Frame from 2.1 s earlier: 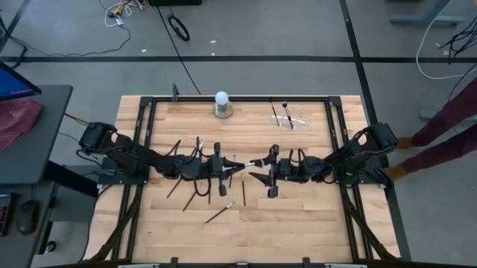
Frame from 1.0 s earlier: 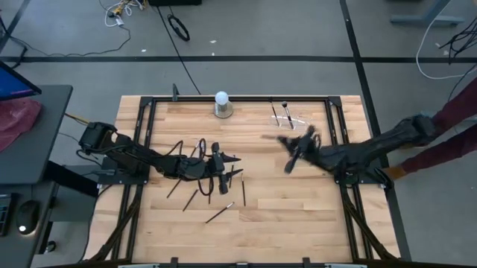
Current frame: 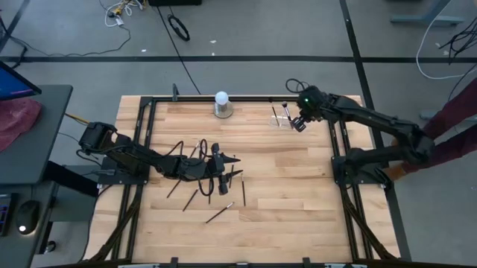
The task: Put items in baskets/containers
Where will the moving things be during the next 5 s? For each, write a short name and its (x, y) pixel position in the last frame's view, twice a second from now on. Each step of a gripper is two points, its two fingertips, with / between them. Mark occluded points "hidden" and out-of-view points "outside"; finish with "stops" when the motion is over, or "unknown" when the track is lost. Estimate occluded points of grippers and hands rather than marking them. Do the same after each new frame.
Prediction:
black makeup brush: (192, 154) (192, 154) (192, 154) (192, 154) (192, 154) (192, 154) (191, 153) (189, 154) (201, 151) (225, 162) (237, 169)
black makeup brush: (200, 157) (200, 157) (200, 157) (200, 157) (200, 157) (200, 157) (200, 158) (200, 165) (205, 167) stops
black makeup brush: (201, 155) (201, 155) (201, 155) (201, 155) (201, 155) (201, 155) (201, 155) (212, 159) (218, 162) stops
robot's left gripper: (241, 160)/(243, 170) (241, 160)/(243, 170) (241, 159)/(243, 169) (237, 160)/(240, 169) (199, 152)/(205, 158) (190, 151)/(196, 155) (189, 153)/(191, 154) (189, 153)/(189, 154) (205, 150)/(206, 150) (230, 161)/(230, 162) (240, 169)/(240, 169)
robot's right gripper: (302, 113)/(303, 112) (301, 117)/(302, 116) (300, 109)/(304, 105) (287, 111)/(291, 107) (262, 161)/(263, 157) (262, 165)/(263, 161) (262, 165)/(263, 161) (262, 165)/(263, 161) (261, 168)/(262, 163) (250, 173)/(252, 163) (244, 176)/(244, 166)

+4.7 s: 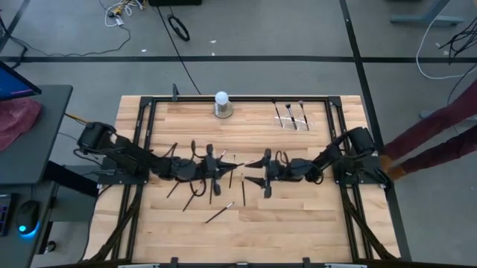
black makeup brush: (236, 166) (238, 170) (240, 172) hidden hidden (306, 113) stops
robot's left gripper: (237, 165)/(237, 166) (241, 170)/(241, 170) (240, 169)/(241, 171) (238, 164)/(240, 172) (238, 162)/(240, 170) (238, 162)/(240, 170) (238, 162)/(240, 170) (238, 162)/(240, 170) (228, 161)/(230, 169) (211, 162)/(215, 168) (210, 163)/(214, 168)
robot's right gripper: (244, 178)/(245, 167) (244, 175)/(244, 166) (244, 172)/(244, 170) (263, 147)/(263, 147) (297, 112)/(297, 112) (304, 110)/(305, 110) (303, 115)/(304, 114) (304, 109)/(308, 106) (274, 130)/(277, 126) (263, 166)/(264, 162) (261, 164)/(262, 160)

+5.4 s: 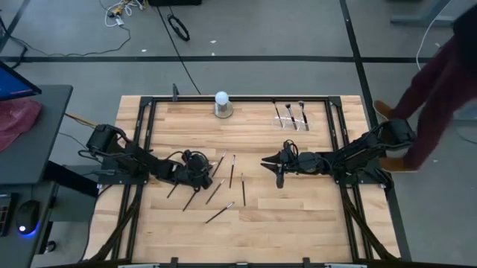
black makeup brush: (203, 170) (201, 168) (200, 168) (202, 168) (212, 168) (223, 170) (230, 170) (232, 169) (252, 153) (287, 122) (290, 112)
robot's left gripper: (208, 161)/(212, 167) (204, 163)/(206, 166) (205, 165)/(205, 166) (210, 163)/(210, 163) (227, 169)/(227, 170) (238, 170)/(239, 171) (239, 170)/(239, 170) (239, 170)/(239, 171) (237, 164)/(238, 173) stops
robot's right gripper: (261, 164)/(262, 160) (261, 164)/(262, 160) (261, 164)/(262, 160) (261, 165)/(262, 161) (253, 173)/(254, 165) (242, 176)/(243, 166) (240, 173)/(241, 167) (241, 170)/(241, 169) (253, 155)/(253, 155) (287, 117)/(287, 117) (284, 106)/(284, 106)

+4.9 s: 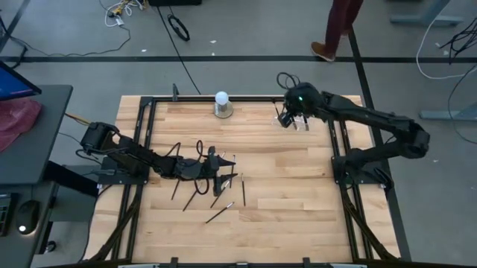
black makeup brush: (291, 114) (285, 112) (280, 114) stops
black makeup brush: (217, 165) (217, 165) (217, 165) (217, 165) (217, 165) (217, 165) (217, 165) (218, 165) (224, 166) (229, 168) (233, 167)
robot's left gripper: (236, 164)/(238, 174) (236, 164)/(238, 174) (236, 164)/(238, 174) (236, 164)/(238, 174) (222, 163)/(226, 172) (216, 162)/(221, 169) (215, 161)/(217, 163) (217, 163)/(217, 163) (228, 160)/(228, 160) (236, 167)/(236, 168) (236, 168)/(236, 168)
robot's right gripper: (284, 105)/(284, 105) (282, 113)/(282, 112) (280, 111)/(282, 110) (272, 108)/(275, 104) (255, 161)/(255, 158) (262, 170)/(262, 168) (262, 170)/(262, 168) (262, 170)/(262, 168) (258, 169)/(259, 164) (241, 171)/(243, 162) (237, 169)/(238, 165)

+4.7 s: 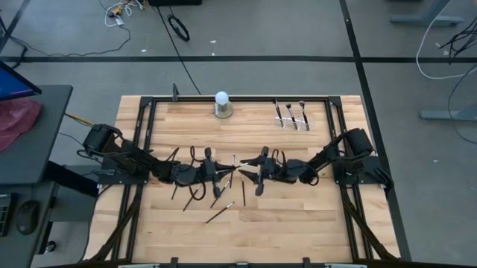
black makeup brush: (231, 168) (235, 166) (253, 156) (291, 127) (305, 119) (315, 112) (310, 113) (307, 117) stops
robot's left gripper: (236, 168)/(236, 168) (236, 168)/(236, 169) (234, 163)/(236, 169) (233, 161)/(236, 169) (233, 161)/(236, 169) (233, 161)/(236, 169) (233, 161)/(235, 168) (233, 160)/(235, 167) (233, 160)/(235, 167) (218, 164)/(221, 172) (184, 177)/(188, 182)
robot's right gripper: (239, 170)/(240, 162) (237, 168)/(238, 167) (250, 155)/(250, 154) (284, 125)/(285, 125) (308, 112)/(308, 112) (318, 108)/(318, 108) (310, 107)/(310, 107) (304, 114)/(304, 114) (300, 113)/(303, 110) (298, 104)/(304, 100) (267, 149)/(269, 141)

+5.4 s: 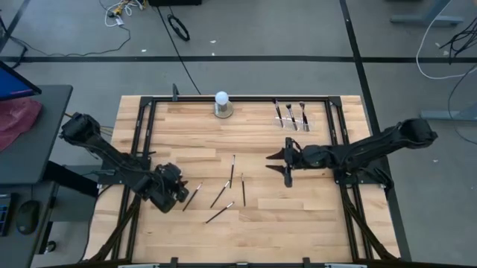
black makeup brush: (192, 197) (192, 197) (192, 197) (193, 197) (196, 199) (199, 200) (203, 202) (206, 203) (209, 204) stops
robot's left gripper: (183, 178)/(188, 182) (183, 171)/(190, 178) (187, 169)/(193, 174) (187, 170)/(192, 174) (190, 169)/(193, 172) (189, 171)/(194, 176) (181, 181)/(184, 183) (181, 180)/(187, 182) (183, 178)/(189, 180) (188, 176)/(191, 177) (188, 175)/(193, 179)
robot's right gripper: (266, 166)/(266, 158) (257, 168)/(257, 160) stops

